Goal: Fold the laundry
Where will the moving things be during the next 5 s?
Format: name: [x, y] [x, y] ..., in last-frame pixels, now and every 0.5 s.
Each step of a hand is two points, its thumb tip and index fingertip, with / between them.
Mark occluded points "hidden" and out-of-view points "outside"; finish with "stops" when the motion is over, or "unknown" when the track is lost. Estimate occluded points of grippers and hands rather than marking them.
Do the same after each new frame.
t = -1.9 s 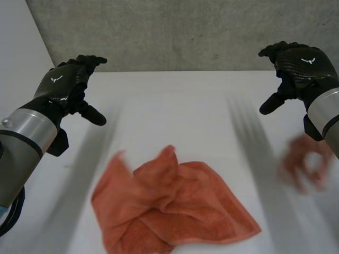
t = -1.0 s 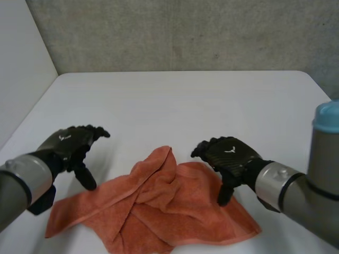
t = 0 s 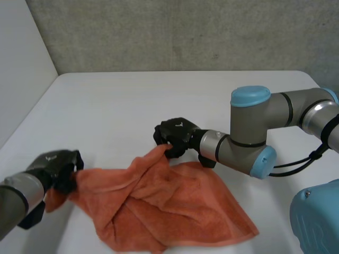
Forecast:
orange towel: [158, 205] [137, 28] [166, 134] [164, 135] [161, 135] [165, 138] [176, 143] [186, 147] [187, 145] stops
left robot hand: [71, 188]/[80, 170] outside [95, 144]/[101, 131] [94, 142]/[99, 128] [92, 139]/[98, 126] [92, 146]/[98, 132] [93, 168]/[101, 149] [94, 185]/[104, 164] [94, 184]/[103, 167] [94, 176]/[103, 159] [95, 167]/[104, 151]
right robot hand: [167, 155]/[158, 143] outside [204, 176]/[191, 161] [210, 154]/[196, 139] [215, 132]/[200, 117] [231, 122]/[218, 107] [265, 131]/[254, 116] [290, 140]/[282, 126] [285, 150]/[278, 136] [280, 156]/[273, 142] [276, 158]/[269, 144]

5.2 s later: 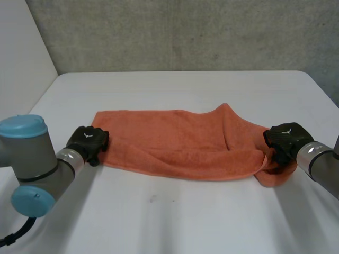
orange towel: [188, 143] [188, 143] [188, 143] [188, 143] [188, 143] [188, 143] [186, 144] [181, 151] [182, 121] [170, 85] [174, 128]
left robot hand: [96, 164]/[105, 150] [98, 162]/[105, 150] [98, 161]/[106, 149] [98, 161]/[107, 146] [100, 156]/[109, 141] [99, 152]/[107, 137] [87, 146]/[94, 134] [57, 154]/[66, 141] [68, 97]/[74, 87] [59, 92]/[62, 81] [61, 132]/[65, 120]
right robot hand: [275, 159]/[268, 145] [275, 161]/[267, 148] [274, 163]/[265, 150] [272, 165]/[263, 151] [271, 167]/[262, 152] [271, 167]/[262, 152] [278, 171]/[267, 156] [300, 173]/[283, 157] [285, 107]/[274, 88] [275, 119]/[265, 98] [266, 171]/[254, 144]

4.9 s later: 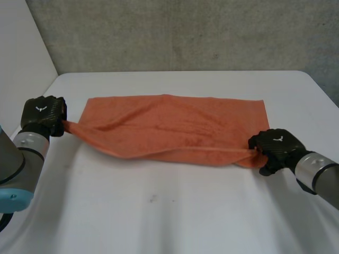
orange towel: [174, 129] [178, 127] [183, 138] [183, 138] [183, 138] [182, 132] [183, 137] [183, 137] [180, 133] [182, 150] [184, 149]
left robot hand: [60, 132]/[65, 120] [62, 133]/[66, 120] [63, 133]/[67, 121] [64, 133]/[68, 121] [64, 133]/[68, 121] [64, 134]/[68, 122] [64, 135]/[69, 123] [66, 135]/[71, 123] [62, 140]/[68, 128] [53, 159]/[60, 146] [67, 141]/[73, 130]
right robot hand: [263, 172]/[251, 148] [281, 167]/[267, 130] [287, 171]/[275, 128] [277, 197]/[263, 169] [279, 189]/[268, 166] [286, 171]/[281, 161] [286, 181]/[276, 163] [283, 179]/[276, 162] [290, 149]/[284, 138] [307, 170]/[300, 159] [300, 161]/[293, 150]

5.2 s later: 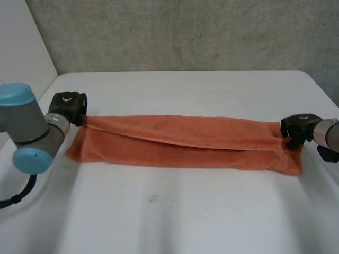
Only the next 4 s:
orange towel: [185, 142] [184, 137] [183, 138] [183, 138] [183, 136] [182, 135] [185, 140] [187, 144] [189, 148]
left robot hand: [79, 123]/[84, 113] [84, 117]/[88, 107] [84, 99]/[88, 53] [88, 130]/[96, 118] [85, 117]/[97, 77] [80, 137]/[93, 96] [96, 135]/[110, 92] [113, 134]/[128, 87] [129, 132]/[145, 83]
right robot hand: [289, 146]/[284, 135] [282, 123]/[278, 113] [290, 87]/[286, 44] [276, 135]/[268, 128] [278, 117]/[270, 79] [292, 165]/[284, 141] [266, 158]/[255, 128] [240, 152]/[227, 116] [213, 145]/[199, 103]

